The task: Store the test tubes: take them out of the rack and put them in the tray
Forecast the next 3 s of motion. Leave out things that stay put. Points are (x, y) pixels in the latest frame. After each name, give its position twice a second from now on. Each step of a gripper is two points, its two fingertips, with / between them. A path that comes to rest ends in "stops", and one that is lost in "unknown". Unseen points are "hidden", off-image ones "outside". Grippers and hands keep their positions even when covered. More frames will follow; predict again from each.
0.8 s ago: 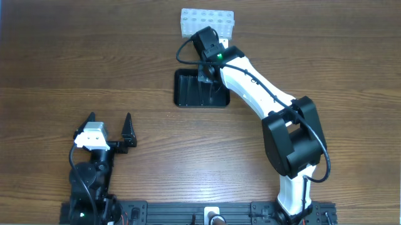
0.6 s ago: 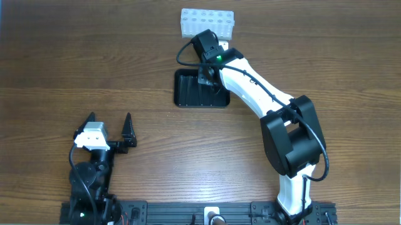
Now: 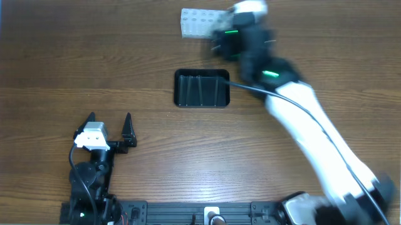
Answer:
robot's right gripper: (227, 29)/(262, 30) (291, 85)/(330, 91) (293, 108)/(329, 115) (288, 112)/(323, 118) stops

